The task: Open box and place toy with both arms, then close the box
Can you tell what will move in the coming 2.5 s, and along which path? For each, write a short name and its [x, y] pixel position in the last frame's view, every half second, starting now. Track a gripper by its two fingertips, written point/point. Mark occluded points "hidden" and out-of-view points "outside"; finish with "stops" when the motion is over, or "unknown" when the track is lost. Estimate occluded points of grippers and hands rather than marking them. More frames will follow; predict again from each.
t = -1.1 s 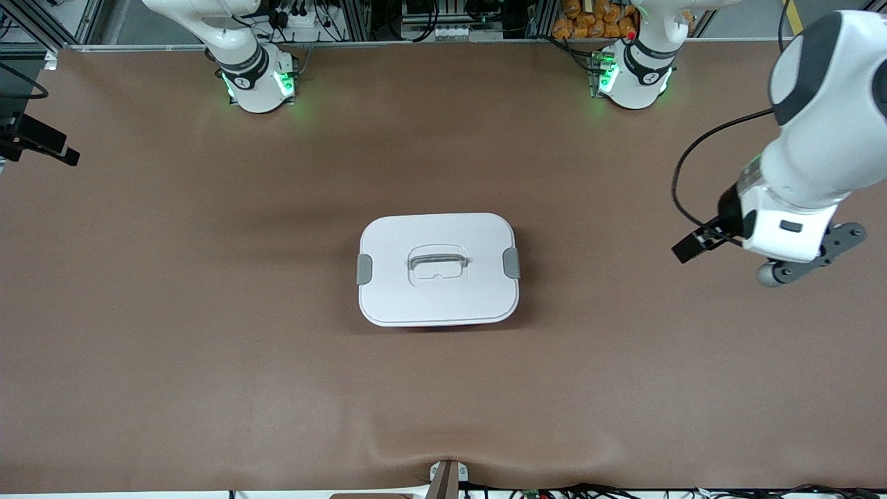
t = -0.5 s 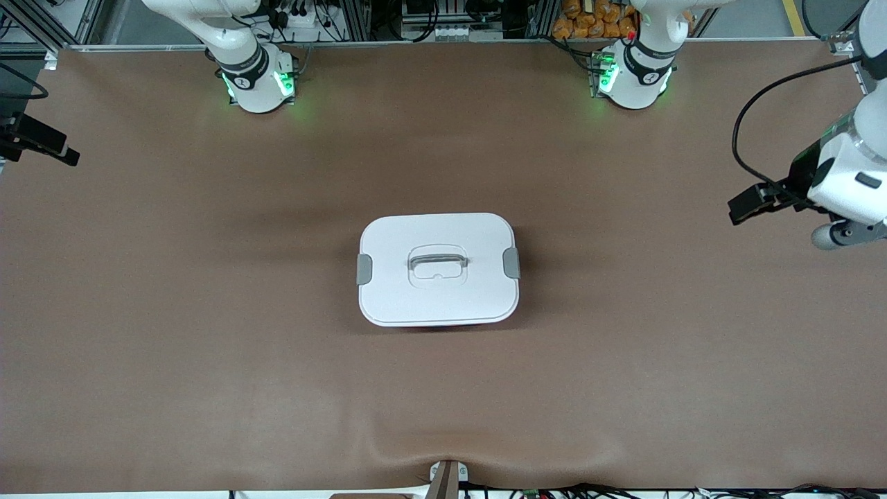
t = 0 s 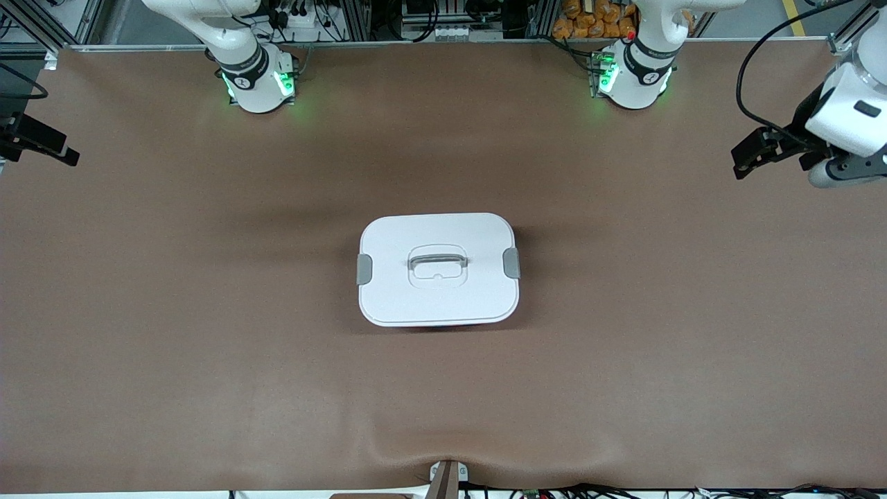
robot's left gripper: [738, 175]/[799, 167] [730, 165]/[789, 158] [722, 169]/[779, 163] [725, 169]/[782, 164] [728, 169]/[786, 166] [730, 175]/[788, 172]

